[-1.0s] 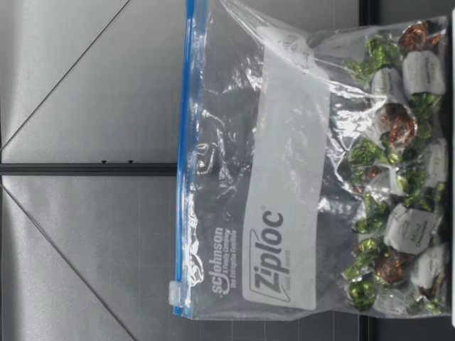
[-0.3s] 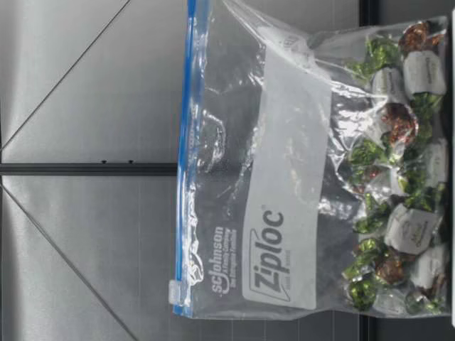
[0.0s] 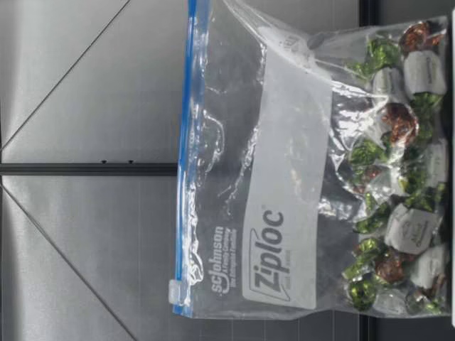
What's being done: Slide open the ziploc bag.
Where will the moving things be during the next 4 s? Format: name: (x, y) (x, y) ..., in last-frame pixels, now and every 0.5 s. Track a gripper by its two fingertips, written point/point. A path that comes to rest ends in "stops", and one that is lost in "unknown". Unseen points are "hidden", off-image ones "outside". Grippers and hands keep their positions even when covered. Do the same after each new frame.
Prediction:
robot's left gripper: outside outside (201, 329)/outside (191, 332)/(191, 332) (191, 332)/(191, 332) (193, 331)/(193, 331) outside outside outside
robot's right gripper: outside (11, 217)/(53, 206) (100, 281)/(135, 259) (121, 299)/(162, 271) (150, 312)/(185, 283) (180, 286)/(187, 280) (194, 197)/(197, 196) (189, 64)/(193, 67) (194, 12)/(198, 17)

